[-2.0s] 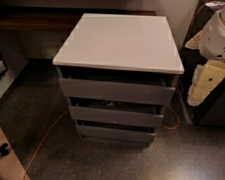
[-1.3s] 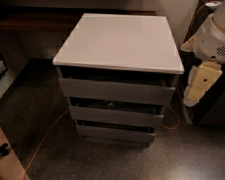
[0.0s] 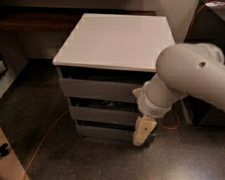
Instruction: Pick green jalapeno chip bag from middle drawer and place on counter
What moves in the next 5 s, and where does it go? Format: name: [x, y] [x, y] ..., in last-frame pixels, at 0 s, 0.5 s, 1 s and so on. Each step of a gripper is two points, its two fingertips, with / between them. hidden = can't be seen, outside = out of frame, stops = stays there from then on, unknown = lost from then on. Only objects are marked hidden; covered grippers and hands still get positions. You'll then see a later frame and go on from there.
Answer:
robot gripper: [134, 91]/[137, 143] [124, 101]/[125, 152] [120, 103]/[121, 151] [119, 104]/[120, 151] [116, 106]/[118, 149] [115, 107]/[118, 146] [116, 107]/[118, 140] [115, 105]/[117, 135] [114, 104]/[116, 133] [115, 105]/[116, 130] [116, 109]/[116, 123]

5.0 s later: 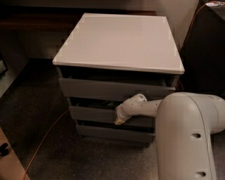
green jalapeno chip bag: [114, 100] [114, 102] [114, 105] [114, 108] [114, 110] [113, 112] [113, 113] [113, 114] [113, 116] [113, 117] [112, 118]
gray drawer: [115, 107] [115, 109] [115, 112] [115, 116] [115, 117] [114, 120] [114, 120] [114, 122] [114, 123] [114, 124] [114, 126]
robot gripper: [116, 109]/[116, 123] [116, 112]/[116, 122] [115, 116]/[116, 125] [115, 121]/[115, 130] [114, 123]/[115, 132] [113, 126]/[115, 136] [113, 127]/[114, 137] [112, 129]/[114, 141] [112, 131]/[114, 145] [112, 133]/[114, 145] [111, 134]/[114, 145]

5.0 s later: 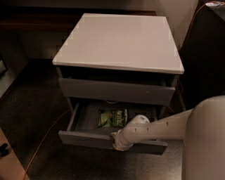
robot gripper: [111, 134]/[114, 145] [111, 134]/[114, 145] [111, 134]/[114, 145] [113, 134]/[116, 151] [116, 112]/[119, 147] [116, 102]/[120, 138] [113, 99]/[120, 134] [107, 103]/[121, 132] [103, 106]/[123, 131] [103, 107]/[123, 132] [99, 110]/[121, 133]

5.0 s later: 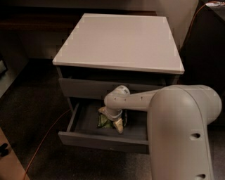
green jalapeno chip bag: [112, 118] [112, 119] [112, 120] [114, 119] [115, 119] [116, 119] [117, 120] [115, 122] [115, 118] [117, 112] [122, 103]
robot gripper: [99, 110]/[121, 133] [97, 111]/[119, 132] [95, 115]/[117, 133] [99, 117]/[114, 130] [102, 120]/[110, 127] [105, 121]/[108, 125] [105, 120]/[109, 124] [104, 117]/[107, 120] [105, 111]/[108, 115] [109, 104]/[111, 108] [115, 92]/[118, 96]

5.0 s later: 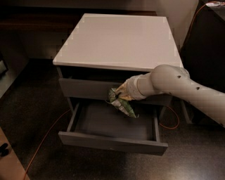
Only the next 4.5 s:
green jalapeno chip bag: [122, 103] [122, 99] [125, 92] [128, 82] [133, 69] [138, 56] [139, 43] [137, 39] [136, 41] [135, 43]
robot gripper: [115, 92]/[118, 96] [117, 87]/[120, 92] [120, 80]/[123, 84] [123, 68]/[127, 73] [128, 53]/[131, 57] [132, 38]/[136, 42] [133, 25]/[137, 30] [128, 24]/[132, 27] [124, 27]/[128, 31] [122, 31]/[126, 34]

